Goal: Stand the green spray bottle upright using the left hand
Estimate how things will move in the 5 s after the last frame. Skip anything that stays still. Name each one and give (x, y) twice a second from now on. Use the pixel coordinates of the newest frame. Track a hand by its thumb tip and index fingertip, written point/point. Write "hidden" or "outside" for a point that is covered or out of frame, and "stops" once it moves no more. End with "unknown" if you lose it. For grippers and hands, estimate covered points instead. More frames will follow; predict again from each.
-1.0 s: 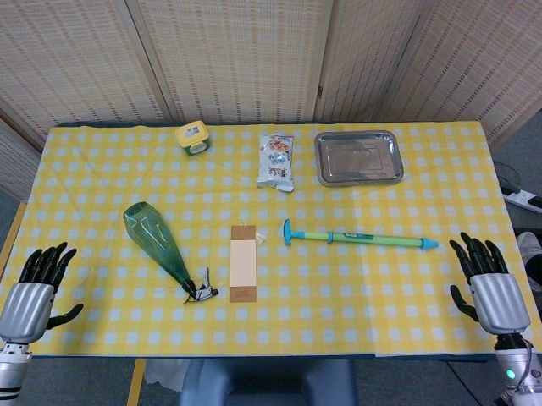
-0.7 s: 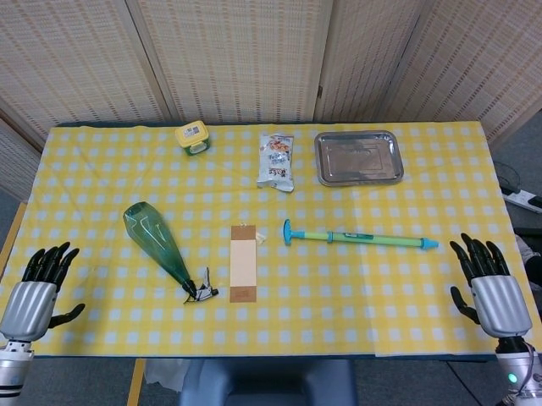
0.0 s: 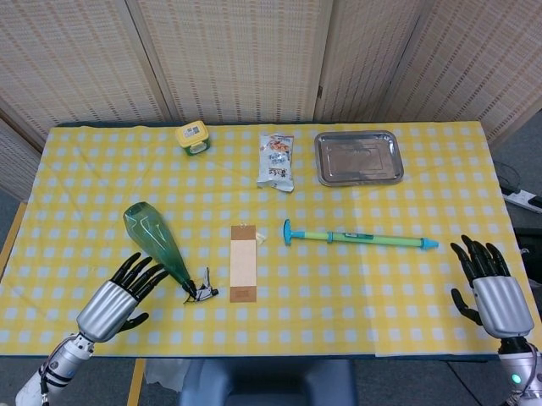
green spray bottle: (162, 247) (162, 247) (162, 247) (162, 247) (162, 247) (163, 244) (161, 239) (158, 240) (156, 242) (151, 245) (148, 243)
left robot hand: (147, 315)/(168, 272) (154, 296)/(173, 268) (162, 288)/(184, 263) (175, 288)/(196, 268) (178, 287)/(199, 267) (187, 281)/(206, 261) (191, 272)/(203, 254) (191, 270)/(203, 252) (191, 270)/(202, 252) (189, 270)/(199, 253) (185, 264)/(191, 246)
right robot hand: (453, 289)/(451, 244) (456, 286)/(455, 240) (458, 283)/(458, 237) (463, 282)/(464, 235) (465, 282)/(466, 236) (468, 281)/(470, 234) (472, 282)/(475, 234) (473, 282)/(477, 235) (473, 282)/(477, 235) (471, 283)/(474, 236) (467, 285)/(469, 239)

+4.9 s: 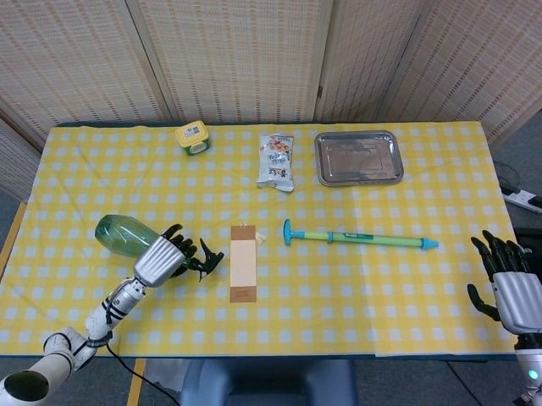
green spray bottle: (147, 243) (148, 244) (145, 241) (139, 239) (139, 242) (140, 245) (138, 248) (133, 250) (129, 247) (121, 246) (121, 246)
left robot hand: (187, 266)/(196, 249) (179, 256)/(178, 239) (164, 239)/(156, 225) (148, 230)/(140, 220) (144, 234)/(138, 227) (145, 237)/(139, 231) (138, 240)/(131, 232) (129, 245)/(123, 222) (123, 244)/(117, 220) (107, 247)/(103, 220) (75, 252)/(75, 221)
right robot hand: (469, 284)/(472, 238) (461, 288)/(461, 242) (456, 291)/(454, 245) stops

